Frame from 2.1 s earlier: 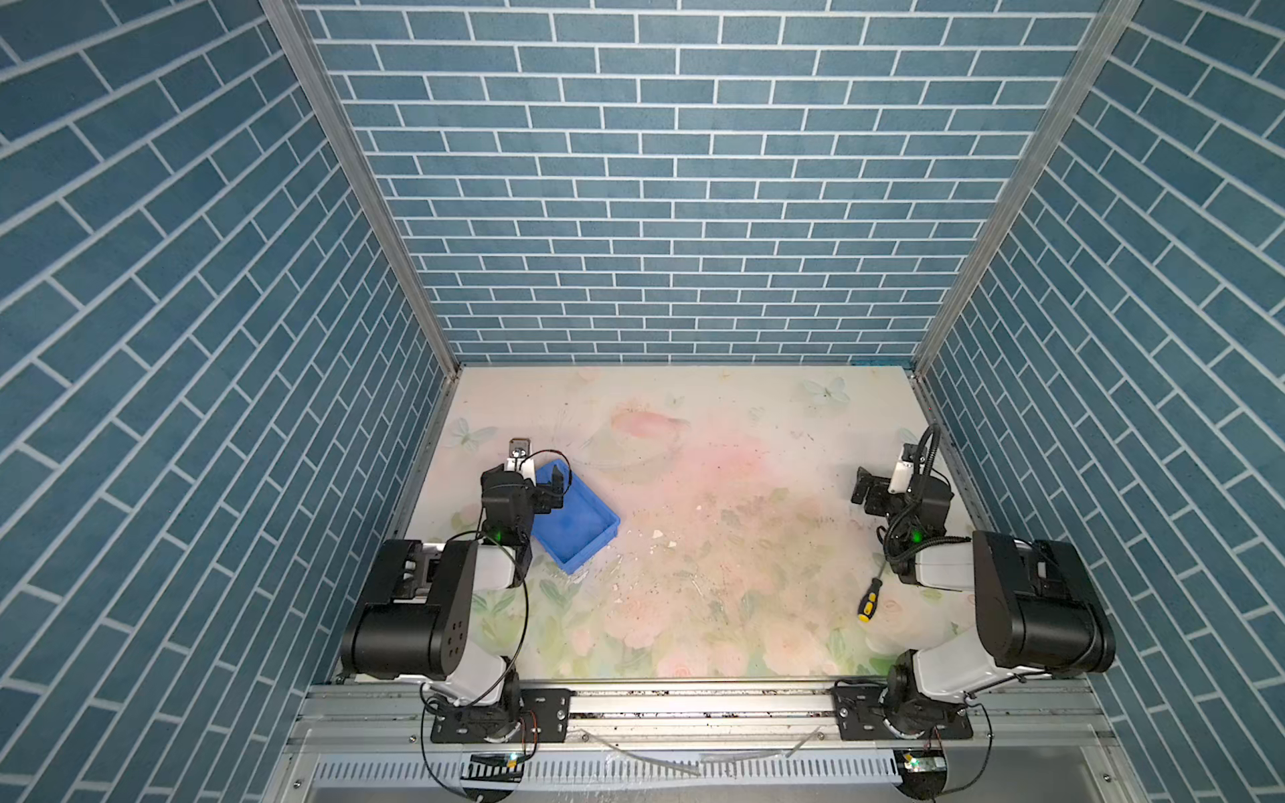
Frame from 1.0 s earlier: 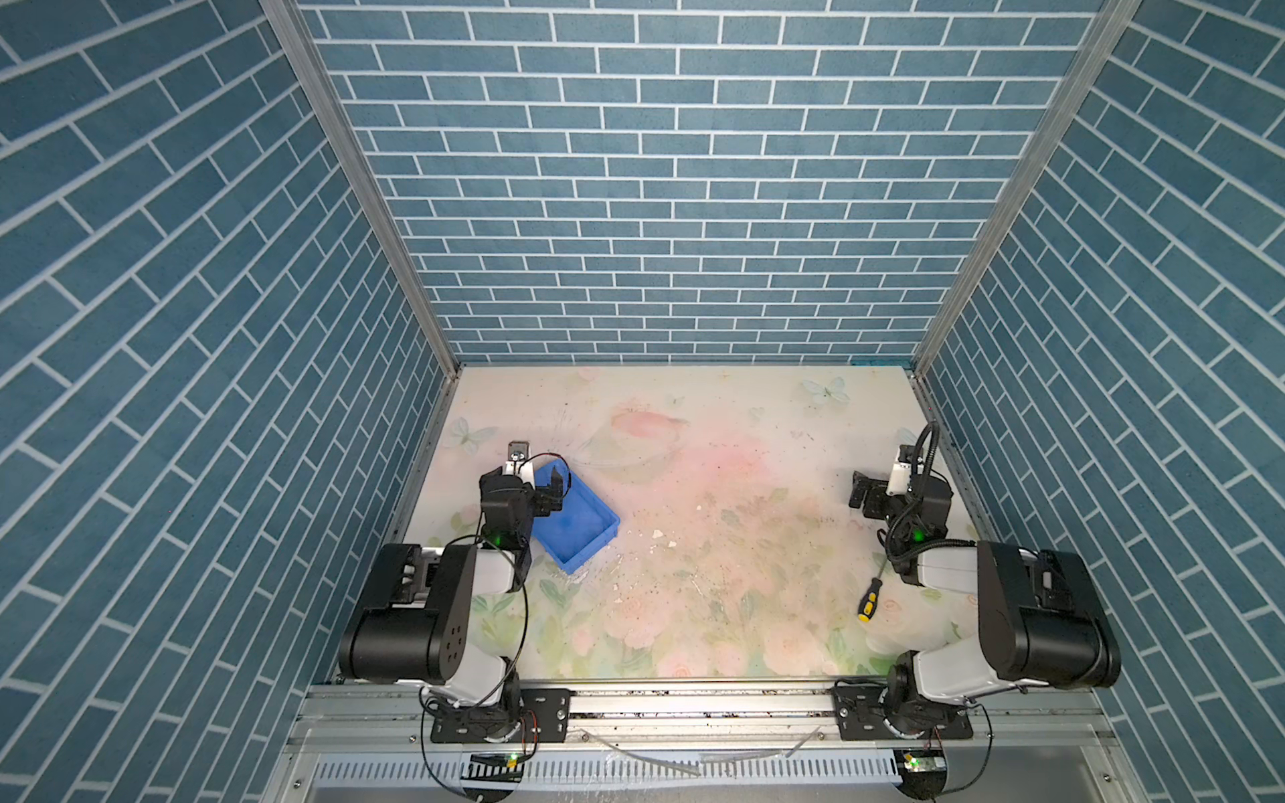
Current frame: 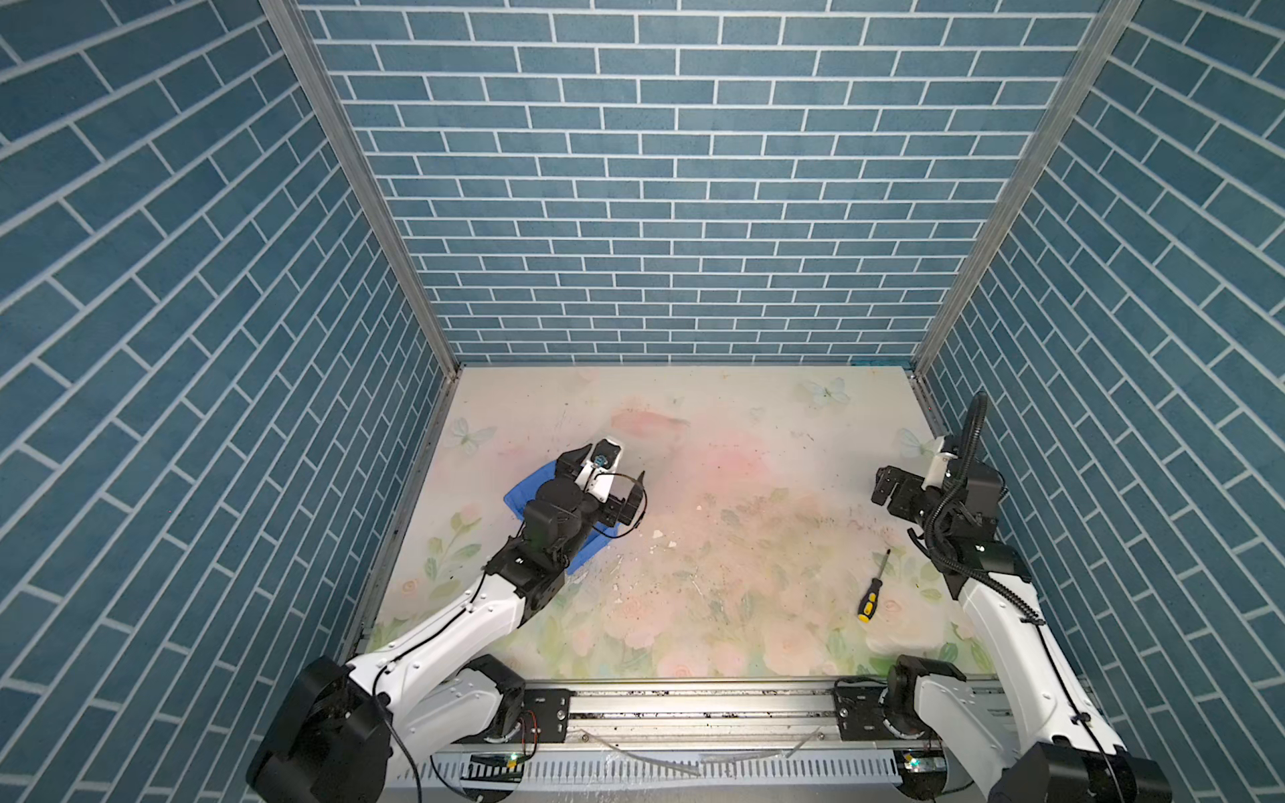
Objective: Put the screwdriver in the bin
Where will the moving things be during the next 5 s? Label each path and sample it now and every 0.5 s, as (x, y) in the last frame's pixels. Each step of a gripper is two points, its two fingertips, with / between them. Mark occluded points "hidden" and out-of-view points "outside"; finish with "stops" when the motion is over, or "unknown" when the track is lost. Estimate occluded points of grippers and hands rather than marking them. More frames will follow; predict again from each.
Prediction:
black and yellow screwdriver: (873, 588) (873, 588) (873, 588) (871, 585) (864, 574) (861, 560) (830, 520) (802, 492) (780, 484) (776, 483) (765, 477)
left gripper: (578, 452)/(645, 474) (701, 488)/(723, 534) (731, 520)/(751, 574) (734, 517)/(756, 572) (729, 511)/(756, 565) (713, 498)/(755, 542) (730, 490)/(771, 524) (748, 488)/(783, 513) (763, 494)/(787, 510) (765, 494)/(784, 507) (759, 495)/(775, 503)
right gripper: (877, 474)/(934, 482) (871, 524)/(914, 532) (871, 548)/(908, 564) (869, 554)/(896, 568) (871, 548)/(882, 554) (869, 530)/(877, 536) (833, 487)/(840, 486) (800, 458)/(806, 452) (774, 449)/(780, 443) (768, 447)/(774, 441) (763, 443)/(772, 435)

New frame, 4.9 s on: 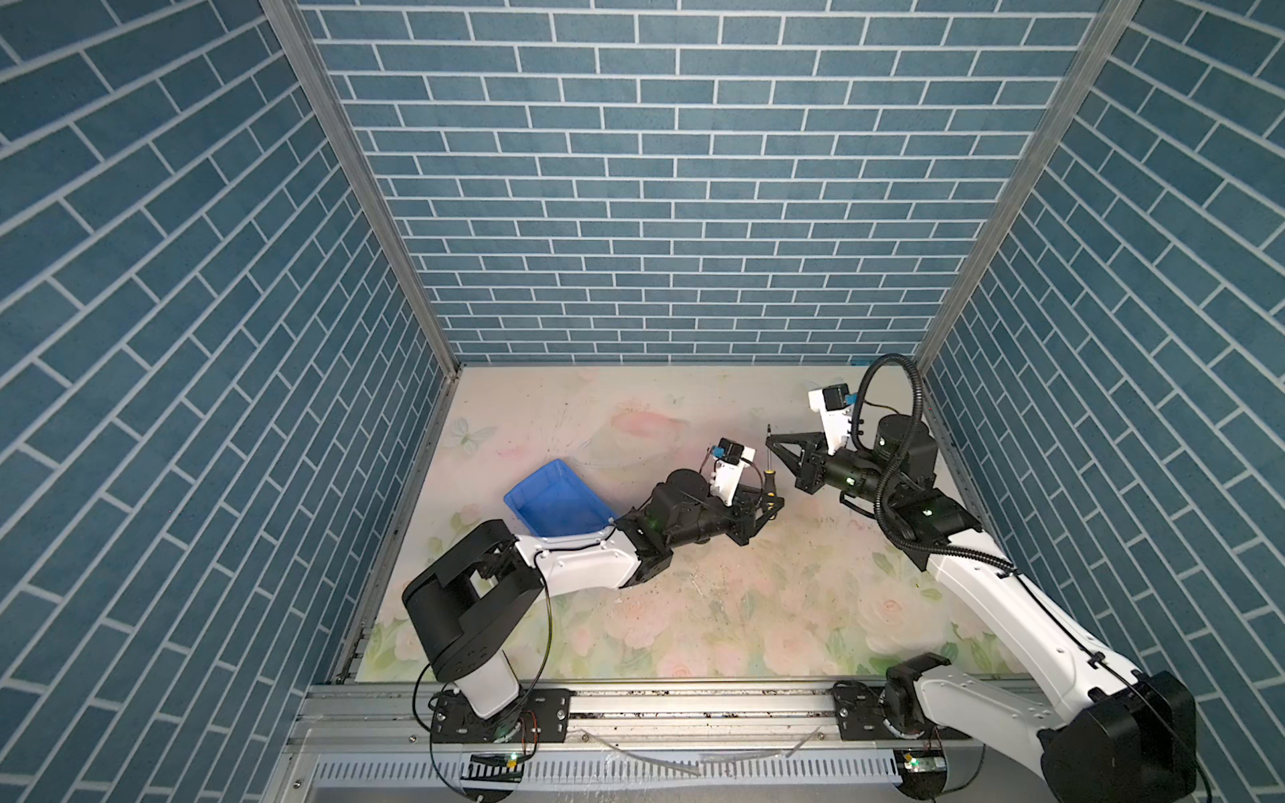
black and yellow screwdriver: (769, 478) (741, 472) (622, 464) hidden hidden (576, 514) stops
left gripper: (763, 496)/(779, 504) (737, 488)/(753, 494) (620, 480)/(635, 480) (570, 512)/(584, 514) (575, 521)/(591, 518) (550, 505)/(598, 519) (515, 476)/(580, 481) (495, 478)/(571, 477) (492, 476)/(562, 478) stops
right gripper: (765, 442)/(771, 436) (751, 450)/(779, 432) (701, 478)/(731, 448) (669, 504)/(695, 468) (671, 506)/(697, 469) (671, 501)/(700, 465) (697, 479)/(734, 453) (801, 455)/(859, 458) (858, 476)/(922, 485) stops

